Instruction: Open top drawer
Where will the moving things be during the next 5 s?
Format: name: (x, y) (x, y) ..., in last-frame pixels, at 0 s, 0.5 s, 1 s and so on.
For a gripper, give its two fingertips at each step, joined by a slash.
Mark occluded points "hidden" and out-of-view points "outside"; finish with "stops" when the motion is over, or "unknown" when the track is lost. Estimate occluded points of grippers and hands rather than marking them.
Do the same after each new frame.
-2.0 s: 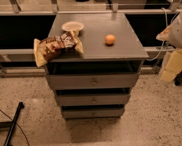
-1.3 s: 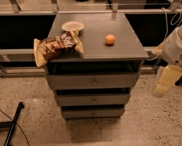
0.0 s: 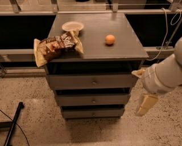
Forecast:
robot gripper: (132, 73)/(139, 115) (129, 72)/(136, 114) (127, 78)/(134, 119) (124, 81)/(132, 121) (120, 78)/(128, 116) (116, 76)/(123, 110) (113, 70)/(119, 101) (114, 67)/(118, 96) (116, 64)/(117, 92) (114, 69)/(114, 87) (114, 71)/(113, 85)

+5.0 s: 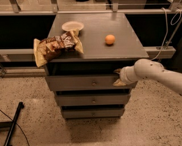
gray top drawer: (93, 78) (93, 80) (93, 80) (93, 80) (93, 80) (93, 80) (93, 80) (93, 81) stops
robot gripper: (114, 71)/(113, 85) (115, 77)/(115, 93) (116, 81)/(118, 103) (116, 80)/(119, 108) (112, 74)/(117, 106) (109, 70)/(113, 100) (108, 74)/(110, 92) (110, 75)/(110, 88) (111, 77)/(111, 88) (111, 77)/(111, 90) (111, 77)/(112, 94)

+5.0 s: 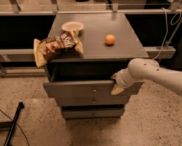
gray top drawer: (93, 82) (93, 82) (93, 82) (93, 83) (94, 86) stops
robot gripper: (111, 77)/(112, 94) (112, 74)/(114, 99) (113, 77)/(115, 98) (112, 81)/(114, 93) (111, 85)/(113, 92) (112, 88)/(113, 96) (110, 84)/(113, 95) (109, 76)/(117, 103) (109, 73)/(117, 99) (109, 71)/(116, 93) (109, 70)/(113, 84)

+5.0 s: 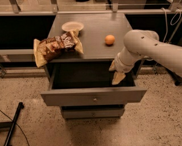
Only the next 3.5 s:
gray top drawer: (94, 87) (94, 87) (94, 87) (94, 87) (94, 89) (94, 93) (95, 97) (95, 98)
robot gripper: (109, 70)/(113, 84) (111, 74)/(113, 82) (112, 81)/(112, 82) (112, 84)/(113, 85) (112, 89)/(113, 91) (112, 95)/(114, 97) (114, 102)/(115, 104) (113, 104)/(115, 106)

